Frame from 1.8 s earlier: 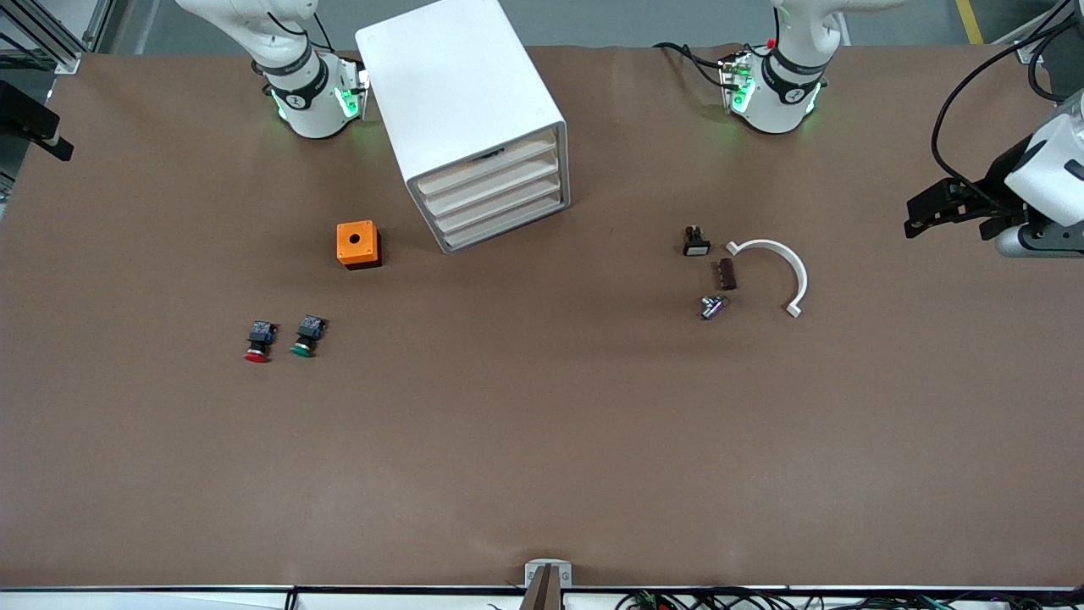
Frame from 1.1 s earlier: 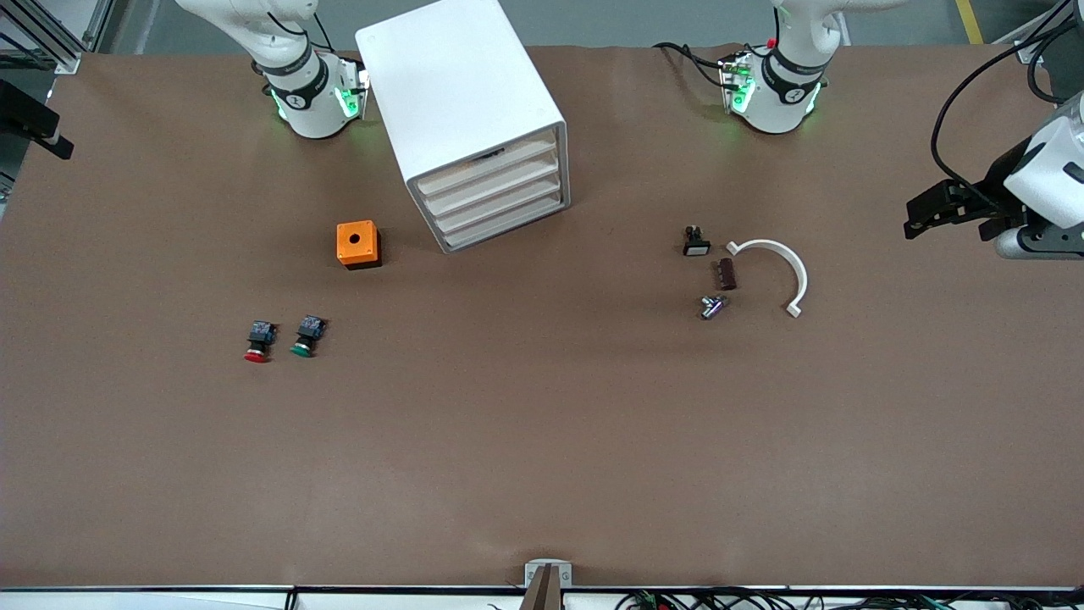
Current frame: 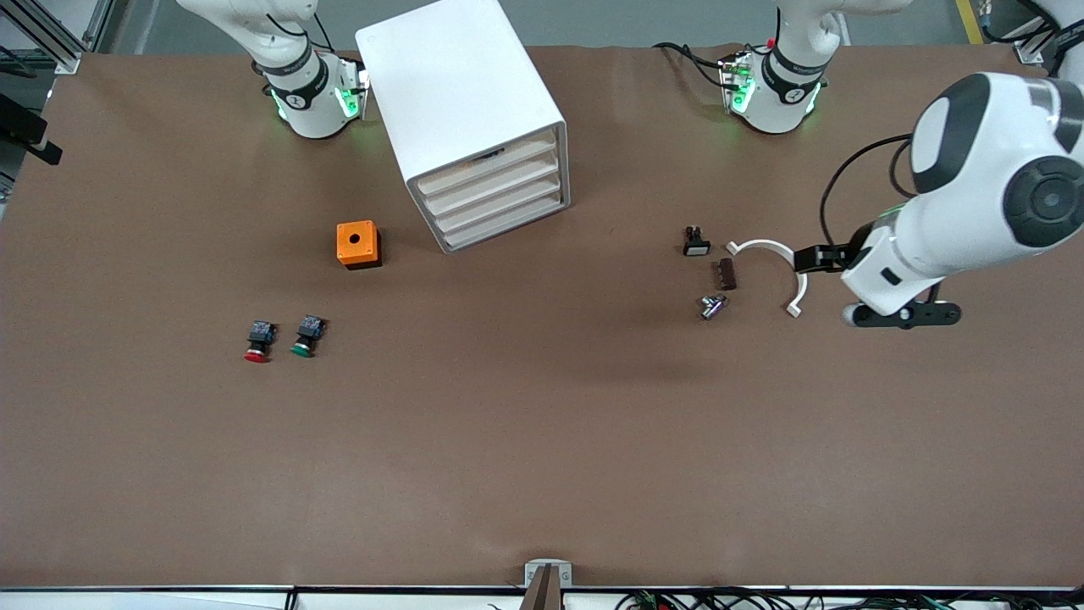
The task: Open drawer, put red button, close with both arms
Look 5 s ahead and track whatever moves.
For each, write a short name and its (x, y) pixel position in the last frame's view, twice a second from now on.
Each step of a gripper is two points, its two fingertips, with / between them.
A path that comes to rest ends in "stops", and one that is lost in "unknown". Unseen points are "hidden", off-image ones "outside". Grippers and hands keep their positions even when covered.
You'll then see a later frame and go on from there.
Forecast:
robot's left gripper: (801, 267)/(861, 265) (743, 266)/(797, 257) (675, 272)/(727, 254) (635, 270)/(682, 245) (604, 271)/(641, 237) (578, 263)/(604, 221) (556, 256)/(574, 211) (548, 227)/(561, 184) (540, 226)/(545, 187) (537, 222)/(539, 188) (537, 205)/(537, 174)
robot's right gripper: outside/(58, 160) (37, 233)/(100, 236) (45, 253)/(101, 265) (95, 279)/(147, 291) (144, 317)/(192, 325) (180, 339)/(225, 345) (215, 341)/(256, 350) (226, 335)/(266, 345) (233, 331)/(271, 342) (236, 329)/(274, 339) (249, 333)/(266, 338)

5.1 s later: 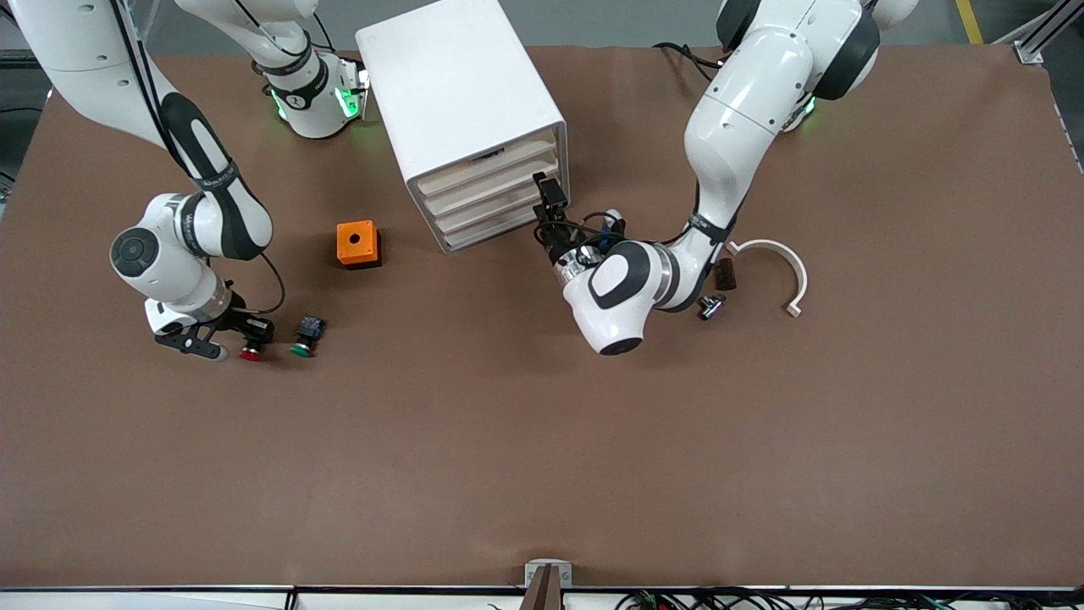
red push button: (254, 341) (245, 344) (219, 341) (273, 329) (317, 317) (350, 305) (393, 290) (442, 272) (469, 252) (496, 233) (512, 223)
white cabinet drawer: (476, 144) (476, 144) (476, 144) (476, 144) (477, 148) (480, 154) (486, 168) (496, 187) (499, 195) (502, 202) (503, 203)
robot's left gripper: (536, 204)/(536, 174) (534, 189)/(534, 173) (529, 171)/(529, 156) (529, 163)/(528, 155) (529, 162)/(529, 157) (533, 169)/(533, 164) (540, 184)/(540, 180) (549, 205)/(549, 200) (553, 217)/(554, 211) (556, 224)/(556, 217) (555, 245)/(559, 217)
robot's right gripper: (249, 333)/(266, 338) (243, 336)/(260, 340) (218, 327)/(234, 335) (272, 315)/(286, 327) (329, 301)/(340, 317) (354, 295)/(363, 312) (399, 279)/(407, 298) (449, 261)/(457, 279) (494, 223)/(503, 241) (502, 217)/(511, 235) (516, 210)/(524, 227)

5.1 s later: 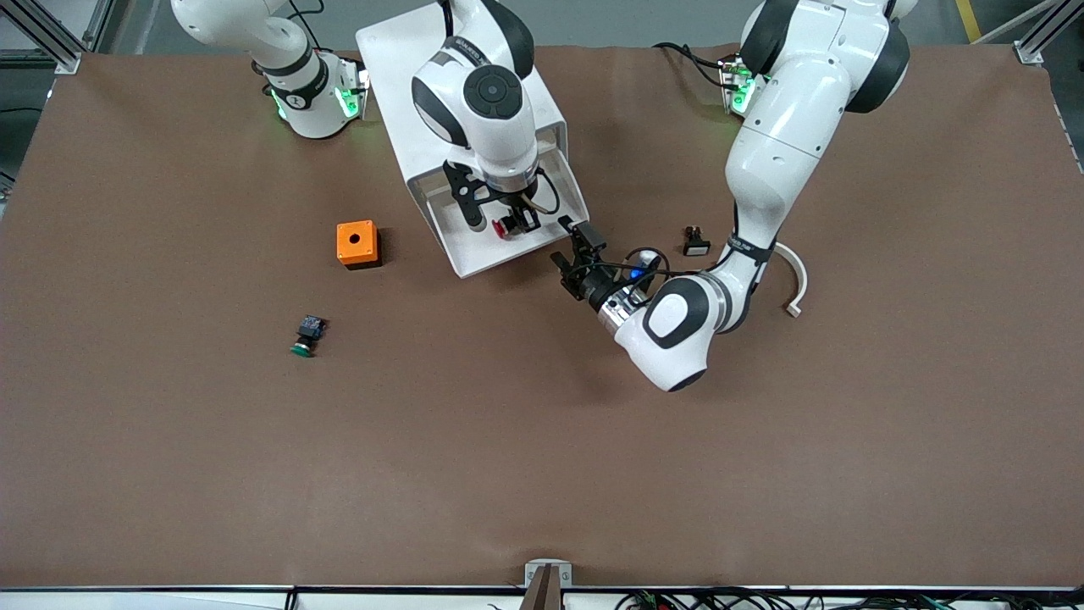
robot's left gripper: (554, 251)/(560, 218) (556, 266)/(574, 229) (567, 280)/(596, 241) (576, 308)/(612, 275) (574, 327)/(615, 302) (570, 345)/(616, 326) (554, 334)/(599, 317) (549, 330)/(592, 307) (529, 301)/(574, 282) (526, 288)/(570, 271) (512, 273)/(556, 257)
robot's right gripper: (518, 209)/(526, 226) (520, 207)/(528, 224) (516, 198)/(534, 238) (473, 221)/(494, 266) (339, 269)/(372, 312) (177, 287)/(224, 316) (54, 241)/(114, 254) (53, 240)/(115, 246) (40, 247)/(103, 251) outside/(63, 243) outside/(48, 202)

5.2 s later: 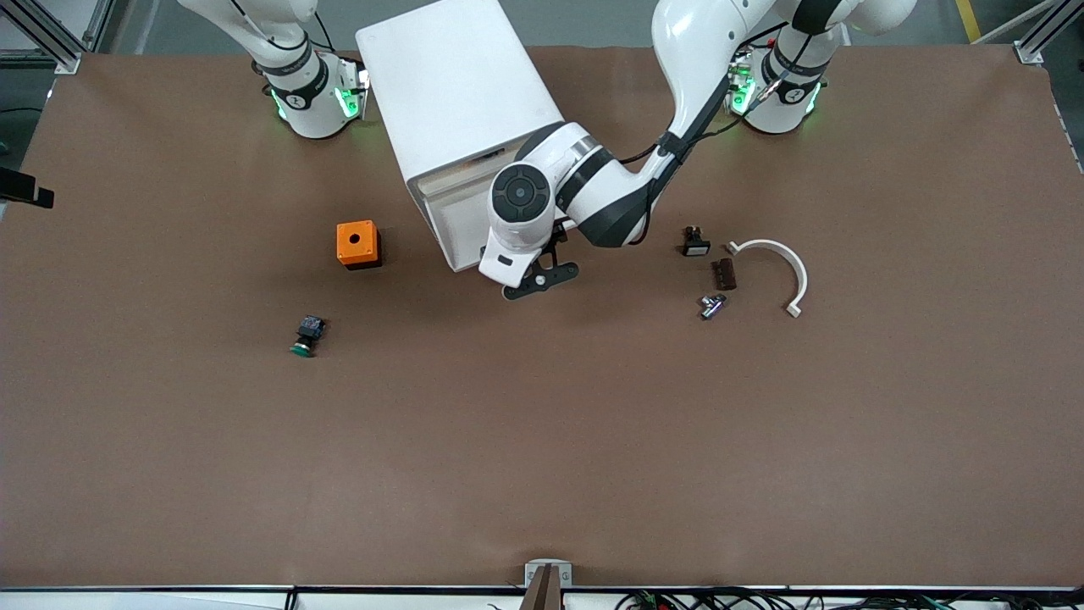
white cabinet drawer: (500, 197) (490, 177) (482, 159) (476, 144) stops
robot's left gripper: (501, 261)/(545, 245) (488, 240)/(530, 224) (478, 223)/(520, 206) (469, 209)/(510, 191) (469, 210)/(509, 191) (469, 216)/(510, 197) (492, 254)/(531, 229) (549, 306)/(587, 277) (611, 349)/(647, 316) (653, 353)/(693, 322) (736, 308)/(790, 291)
robot's right gripper: outside/(49, 200) outside/(50, 194) outside/(53, 183) outside/(47, 185) outside/(44, 183) outside/(61, 168) outside/(66, 165) stops

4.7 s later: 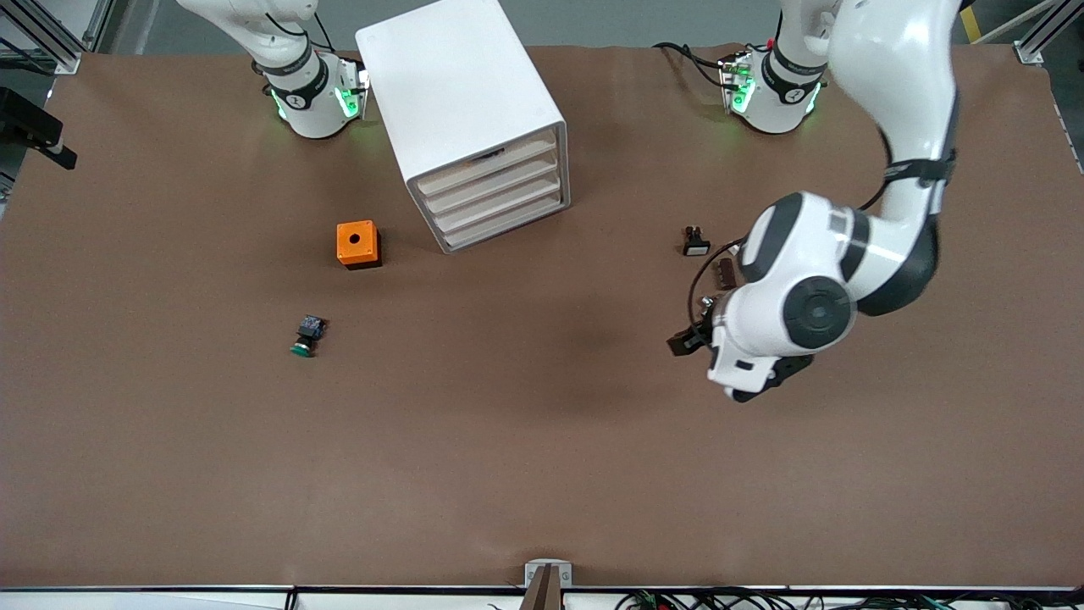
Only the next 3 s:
robot's left gripper: (682, 337)/(727, 311) (765, 291)/(821, 280) (833, 252)/(890, 255) (859, 237)/(921, 240) (898, 226)/(969, 229) (917, 215)/(992, 218) (918, 213)/(993, 217)

